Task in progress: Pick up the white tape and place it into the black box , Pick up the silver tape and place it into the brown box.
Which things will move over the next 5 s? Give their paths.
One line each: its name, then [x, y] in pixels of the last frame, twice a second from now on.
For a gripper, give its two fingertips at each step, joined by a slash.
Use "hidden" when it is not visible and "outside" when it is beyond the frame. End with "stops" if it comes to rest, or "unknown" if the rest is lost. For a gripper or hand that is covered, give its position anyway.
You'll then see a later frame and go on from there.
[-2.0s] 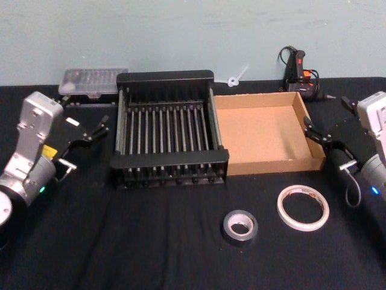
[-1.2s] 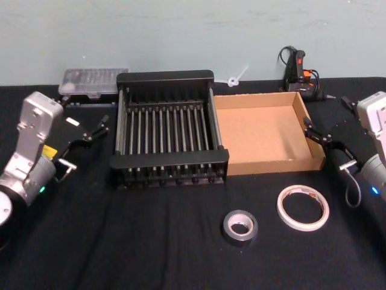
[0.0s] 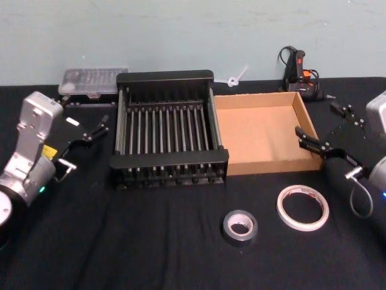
robot's right gripper: [297, 127]/[330, 106] [289, 157]/[318, 132] [281, 185]/[307, 159] [286, 202]/[312, 176] [284, 221]/[309, 196] [282, 227]/[306, 203] [281, 229]/[305, 205] stops

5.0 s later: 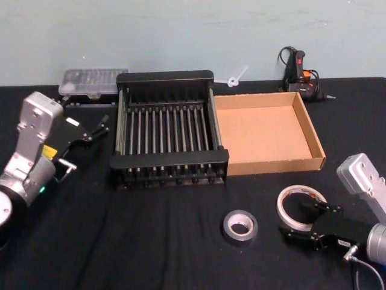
white tape roll: [303, 208] [304, 207] [310, 207] [314, 205] [314, 190] [306, 166] [288, 142] [263, 126] [238, 113] [212, 107] [193, 109]
robot's right gripper: [282, 226]/[302, 207] [288, 221]/[297, 212] [293, 218]/[296, 216] [293, 218]/[296, 215] [296, 203]/[299, 201] [288, 179]/[291, 176] [268, 154]/[271, 151] [244, 139]/[247, 136] [221, 127]/[223, 123] [195, 121]/[198, 118] [178, 124]/[180, 121]

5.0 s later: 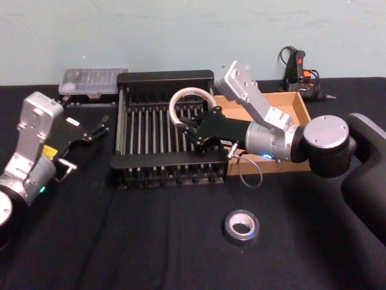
white tape roll: [193, 109] [189, 123] [184, 136] [178, 147] [175, 151] stops
robot's right gripper: [178, 124]/[180, 121] [174, 126]/[176, 123] [171, 129]/[178, 119] [167, 136]/[182, 112] [166, 138]/[185, 109] [181, 127]/[202, 100] [218, 135]/[240, 107] [238, 162]/[259, 133] [241, 195]/[258, 165] [240, 214]/[255, 185] [238, 222]/[253, 192]

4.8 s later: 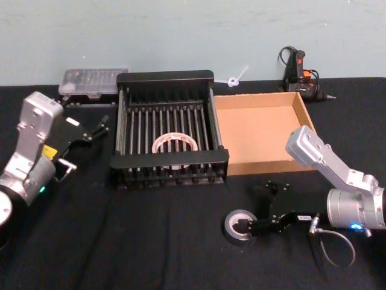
silver tape roll: [242, 227] [242, 227] [242, 227] [242, 227] [242, 226] [243, 224] [244, 222] [247, 198] [258, 164] [269, 134] [271, 132]
robot's right gripper: [239, 221]/[254, 191] [236, 221]/[252, 192] [235, 220]/[251, 191] [235, 220]/[251, 192] [237, 214]/[248, 196] [243, 208]/[246, 202] [243, 208]/[245, 203] [245, 189]/[247, 184] [262, 143]/[266, 139] [273, 123]/[277, 120] [275, 122]/[279, 119]

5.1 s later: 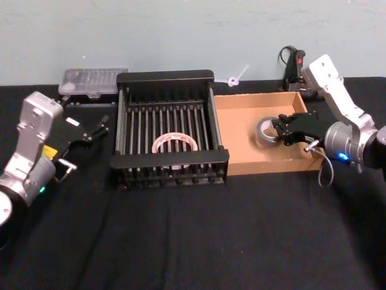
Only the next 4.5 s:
silver tape roll: [271, 132] [271, 132] [270, 136] [270, 139] stops
robot's right gripper: [275, 121]/[279, 118] [275, 121]/[279, 118] [269, 125]/[283, 115] [263, 128]/[289, 112] [269, 113]/[299, 96] [283, 120]/[317, 104] [290, 129]/[325, 113] stops

